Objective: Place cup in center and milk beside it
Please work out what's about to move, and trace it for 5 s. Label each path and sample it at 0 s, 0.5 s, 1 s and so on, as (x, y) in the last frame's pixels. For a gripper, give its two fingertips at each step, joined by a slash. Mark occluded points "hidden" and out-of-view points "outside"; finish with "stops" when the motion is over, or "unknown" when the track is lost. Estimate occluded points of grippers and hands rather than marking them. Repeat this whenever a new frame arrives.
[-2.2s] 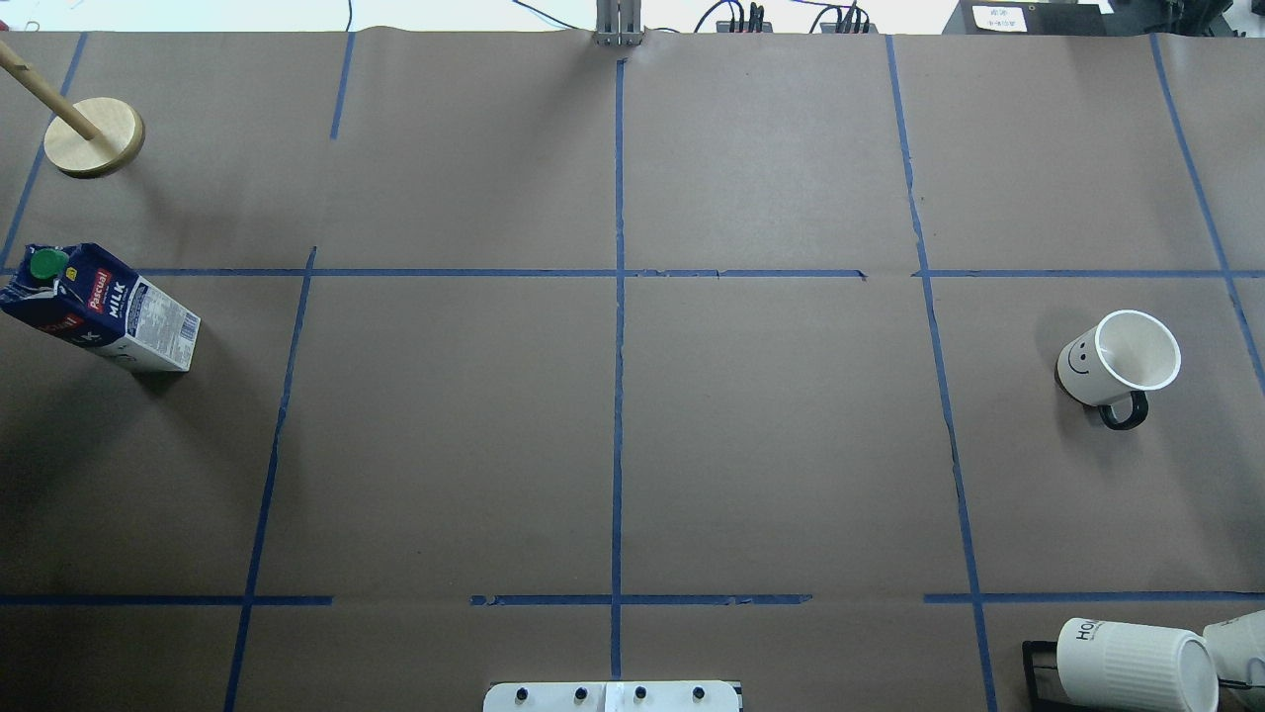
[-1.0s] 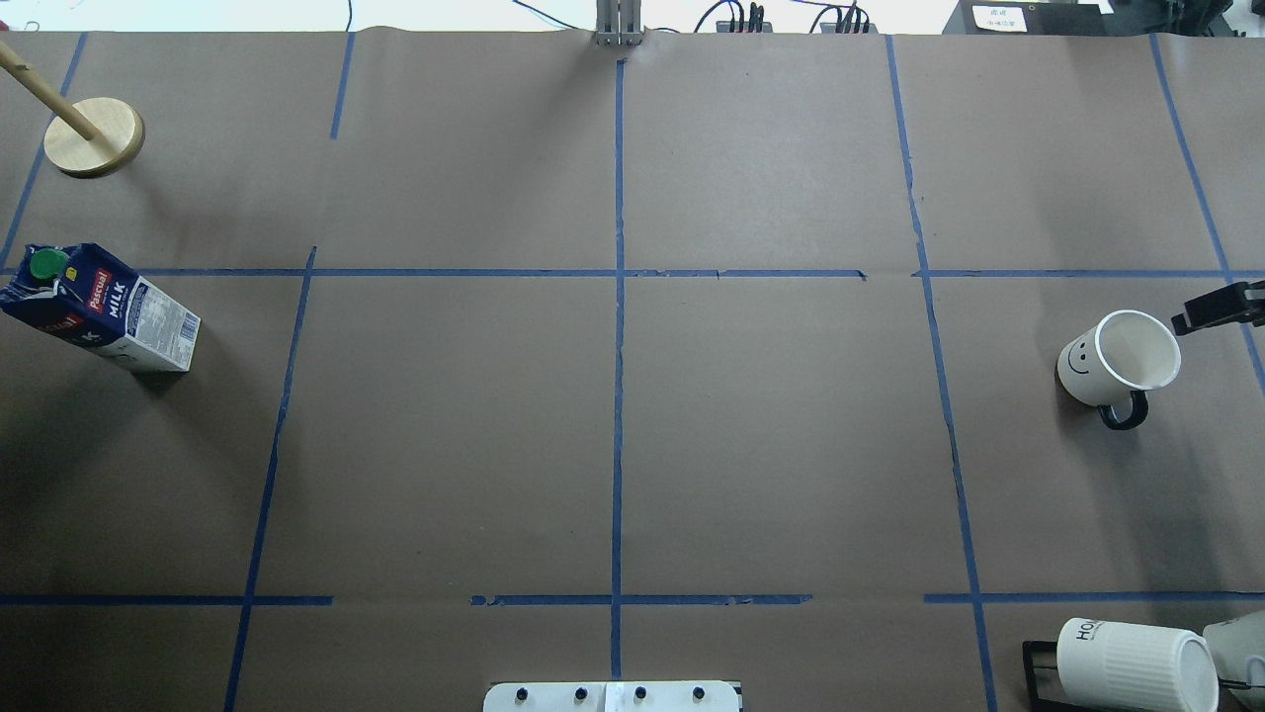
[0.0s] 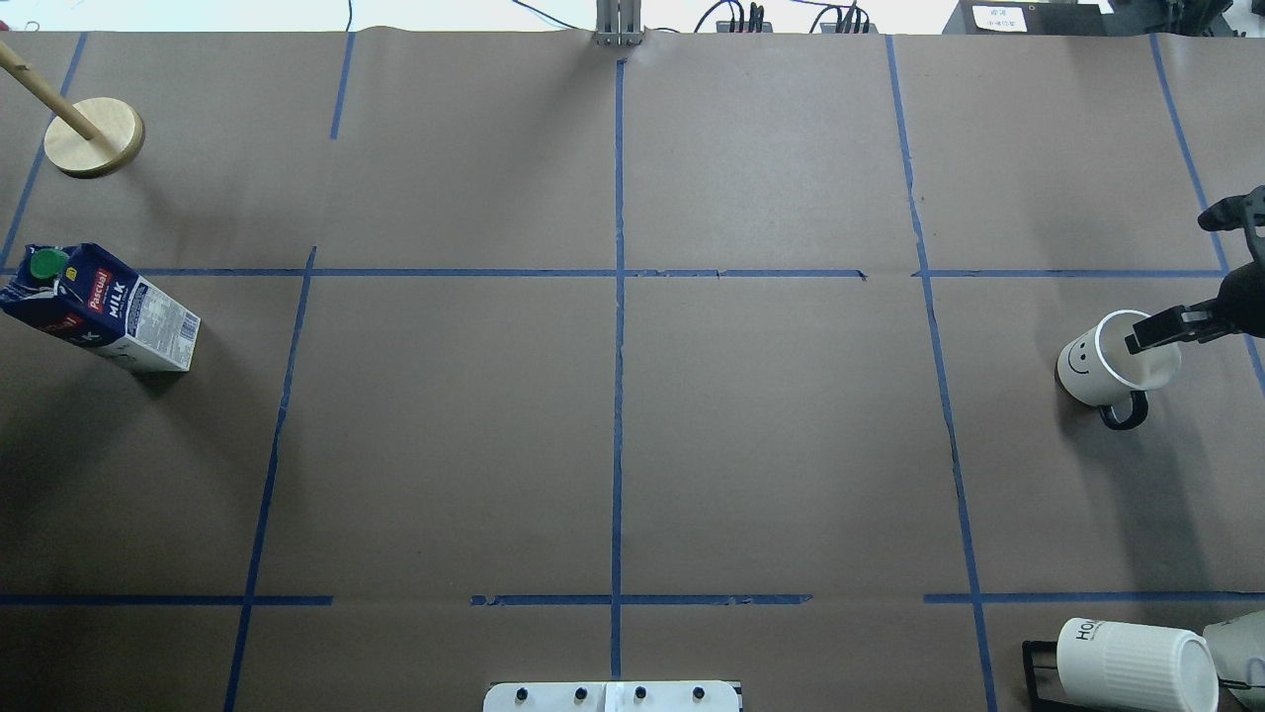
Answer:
white mug with black handle: (1119, 362) (1104, 352) (1081, 341) (913, 322) (759, 306) (710, 315) (661, 324) stops
robot's right gripper: (1123, 348)/(1182, 338) (1130, 350)/(1158, 346) (1117, 331)/(1121, 331) (969, 277)/(973, 277) (790, 300)/(794, 299) (709, 310)/(714, 309) (691, 317)/(695, 317) (684, 324)/(689, 324) (654, 302)/(699, 302) (737, 198)/(818, 199) (1011, 166)/(1087, 147)

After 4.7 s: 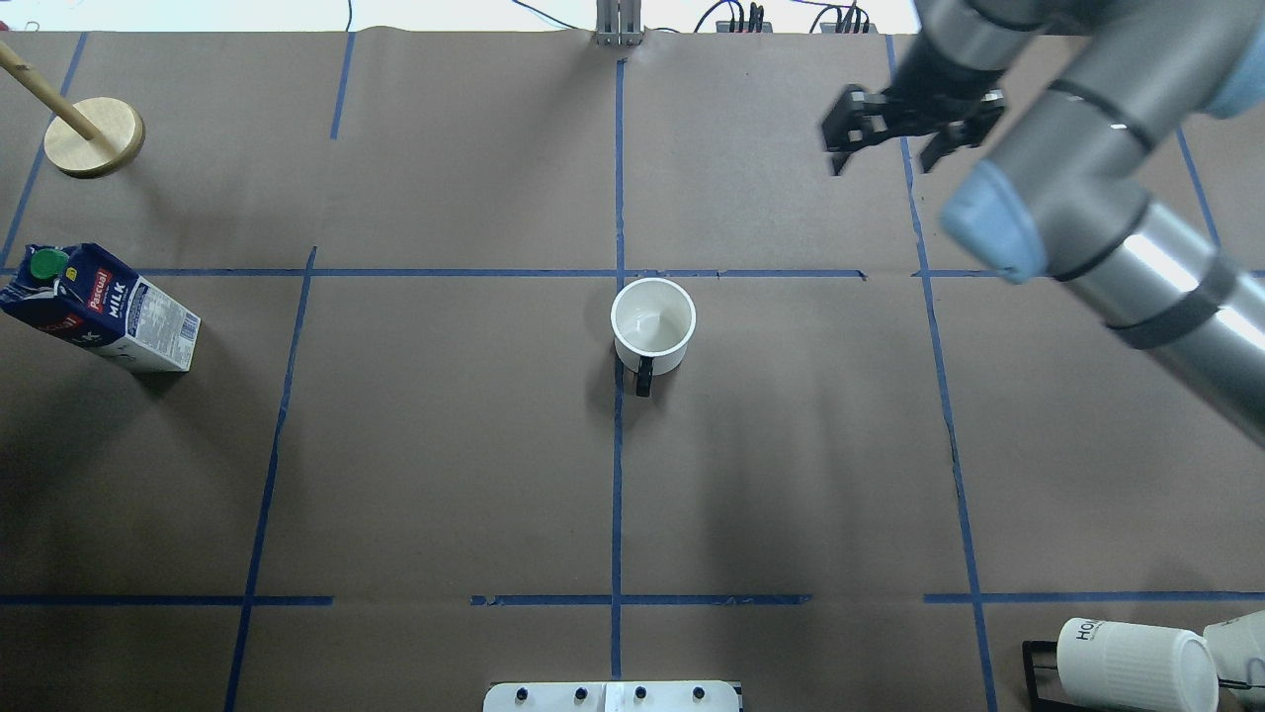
blue and white milk carton: (105, 311) (105, 311) (105, 311) (105, 311) (105, 311) (105, 310) (106, 307) (116, 296) (191, 258) (460, 276) (543, 302)
robot's left gripper: outside outside outside outside outside/(75, 248) (14, 272)/(98, 274) (30, 273)/(105, 277) (76, 259)/(112, 261) (199, 219)/(236, 221) (441, 236)/(478, 237) (528, 266)/(564, 267)
robot's right gripper: (840, 170)/(920, 166) (1140, 186)/(1212, 160) outside outside outside outside stops

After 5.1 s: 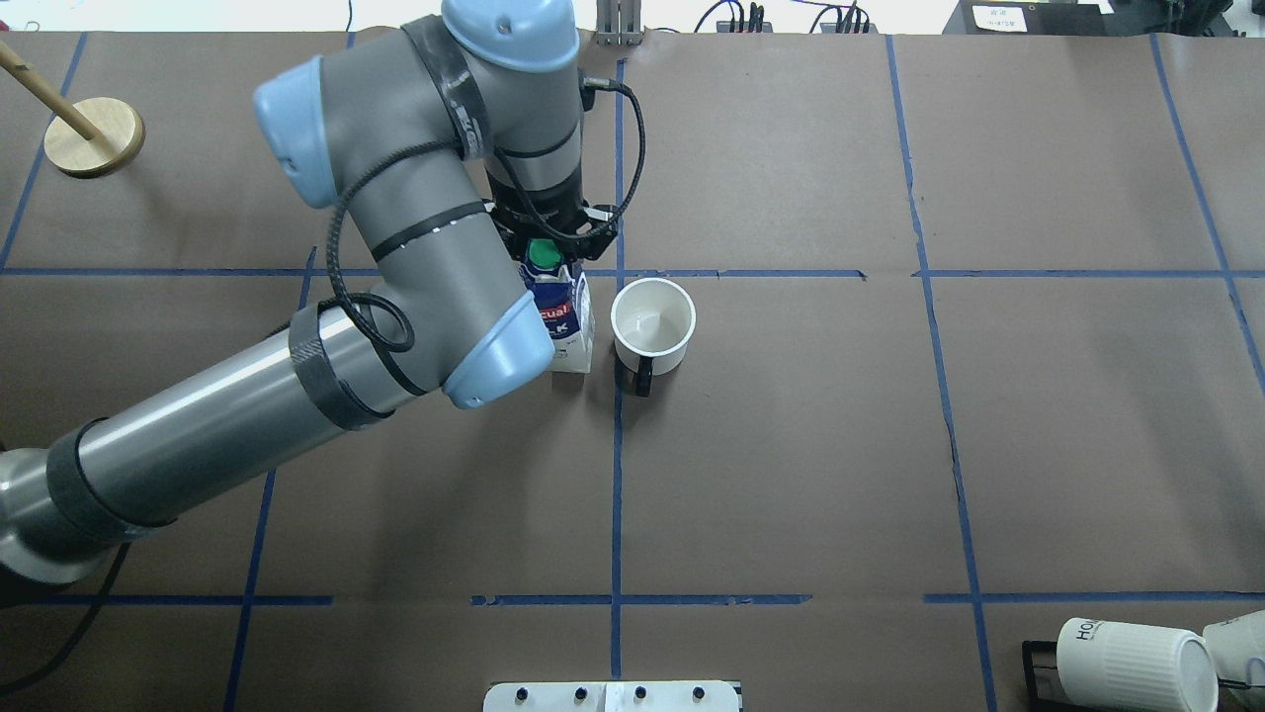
robot's left gripper: (536, 273)/(572, 275) (556, 275)/(591, 276) (528, 263)/(607, 264) (438, 205)/(528, 213) (111, 181)/(199, 206) outside outside outside outside outside outside

